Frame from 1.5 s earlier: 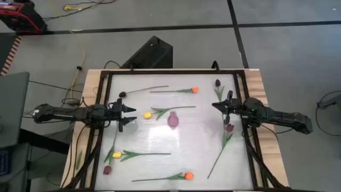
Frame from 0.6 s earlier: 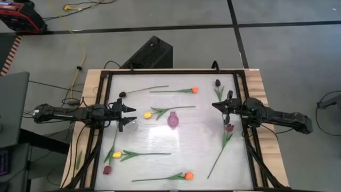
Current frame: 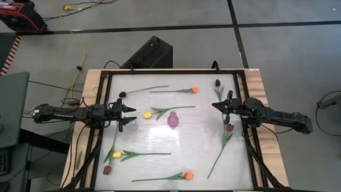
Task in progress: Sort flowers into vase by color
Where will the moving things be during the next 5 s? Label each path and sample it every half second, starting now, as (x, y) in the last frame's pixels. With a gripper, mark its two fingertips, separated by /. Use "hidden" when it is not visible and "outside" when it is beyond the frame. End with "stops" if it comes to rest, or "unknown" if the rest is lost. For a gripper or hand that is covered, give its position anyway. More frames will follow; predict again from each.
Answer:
black tulip with leaves: (220, 102) (220, 102) (220, 102) (220, 102) (220, 102) (220, 102) (220, 102) (220, 102) (220, 102) (219, 102) (213, 97)
robot's left gripper: (136, 111)/(137, 118) (136, 111)/(137, 118) (136, 110)/(137, 116) (132, 99)/(135, 103) (129, 109)/(127, 118) (138, 101)/(140, 109) (142, 102)/(144, 110) stops
robot's right gripper: (212, 105)/(212, 104) (212, 105)/(212, 104) (213, 103)/(213, 102) (213, 103)/(213, 102) (210, 104)/(211, 103) (206, 102)/(207, 101) (216, 97)/(217, 97) (219, 99)/(222, 98) (218, 101)/(222, 100) (219, 101)/(220, 101) (212, 89)/(212, 89)

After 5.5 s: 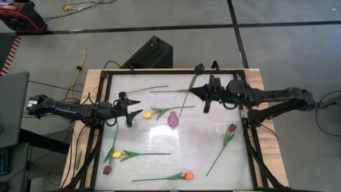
black tulip with leaves: (190, 89) (182, 95) (183, 94) (180, 94) (180, 96) (181, 98) (175, 105) (176, 107) stops
robot's left gripper: (141, 102)/(143, 110) (141, 102)/(143, 109) (141, 102)/(143, 109) (141, 103)/(143, 110) (141, 103)/(143, 110) (141, 103)/(143, 110) (141, 103)/(143, 110) (141, 103)/(143, 110) (141, 103)/(143, 110) (141, 103)/(143, 110) (136, 94)/(140, 100)
robot's right gripper: (189, 90)/(189, 90) (182, 96)/(182, 96) (180, 96)/(180, 96) (177, 98)/(177, 98) (179, 99)/(179, 99) (179, 102)/(179, 102) (174, 109)/(174, 108) (180, 113)/(181, 108) (202, 127)/(204, 122) (210, 136)/(216, 134) (206, 124)/(211, 121)

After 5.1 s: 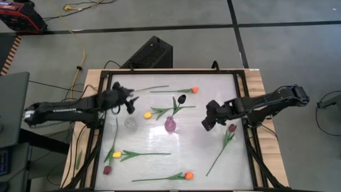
black tulip without leaves: (142, 90) (142, 90) (142, 90) (141, 88) (142, 78) (150, 65) (156, 61) (169, 63) (174, 65) (173, 65) (187, 74)
robot's left gripper: (134, 90)/(138, 96) (135, 84)/(138, 89) (133, 87)/(135, 93) (133, 91)/(133, 92) (139, 82)/(139, 82) (148, 68)/(148, 68) (157, 67)/(157, 67) (169, 74)/(169, 74) (172, 76)/(172, 76) (173, 75)/(172, 75) (163, 60)/(160, 62)
robot's right gripper: (205, 122)/(210, 118) (203, 119)/(207, 115) (204, 119)/(206, 113) (204, 119)/(206, 113) (204, 123)/(206, 117) (199, 113)/(198, 106) (198, 69)/(195, 67) (186, 64)/(185, 64) (175, 60)/(173, 61) (173, 62)/(173, 62) (193, 51)/(193, 51)

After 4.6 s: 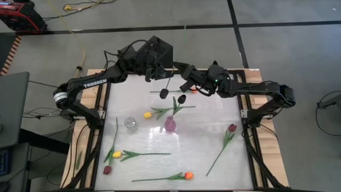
black tulip without leaves: (173, 66) (191, 77) (195, 89) (179, 102) (169, 110) (168, 108) (170, 113) (172, 119) stops
robot's left gripper: (172, 74)/(172, 74) (162, 62)/(161, 64) (155, 79)/(155, 84) (149, 81)/(149, 85) (149, 82)/(149, 87) (149, 82)/(149, 87) (149, 83)/(149, 87) (149, 83)/(149, 87) (149, 83)/(149, 88) (149, 89)/(149, 94) (149, 89)/(149, 94)
robot's right gripper: (173, 62)/(173, 62) (198, 56)/(198, 55) (196, 115)/(196, 114) (170, 121)/(170, 120) (167, 113)/(167, 112) (167, 111)/(167, 110) (167, 113)/(167, 110) (173, 121)/(173, 111) (186, 117)/(186, 106) (204, 127)/(208, 118) (219, 138)/(228, 136)

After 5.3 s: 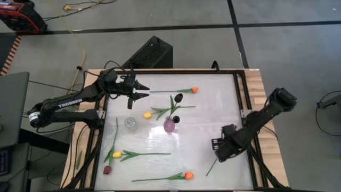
dark red tulip: (223, 148) (223, 148) (222, 147) (214, 122) (203, 107) (193, 102) (184, 99) (175, 95) (171, 98) (169, 101) (170, 106)
robot's right gripper: (223, 144)/(232, 143) (221, 143)/(230, 143) (222, 143)/(225, 143) (213, 116)/(213, 116) (205, 100)/(205, 100) (192, 106)/(192, 106) (180, 95)/(180, 94) (172, 97)/(172, 97) (168, 101)/(168, 101) (166, 103)/(166, 102) (167, 105)/(167, 100)

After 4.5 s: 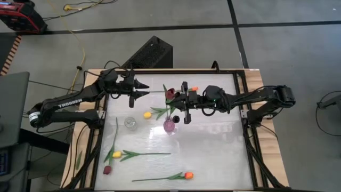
dark red tulip: (169, 101) (170, 106) (171, 110) (169, 109) (168, 107) stops
dark red tulip: (112, 149) (112, 149) (112, 149) (112, 149) (112, 149) (112, 149) (112, 149) (112, 149) (112, 148) (112, 143) (119, 119)
robot's left gripper: (149, 88)/(149, 92) (149, 88)/(149, 92) (149, 88)/(149, 92) (148, 92)/(148, 96) (145, 103)/(144, 107) (129, 126)/(130, 129) (114, 136)/(117, 138) (111, 139)/(115, 141) (112, 143)/(115, 145) (118, 139)/(118, 139) (120, 118)/(120, 118)
robot's right gripper: (166, 103)/(166, 102) (167, 105)/(167, 100) (175, 111)/(174, 102) (186, 110)/(186, 102) (199, 125)/(198, 117) (199, 133)/(198, 125) (198, 133)/(196, 124) stops

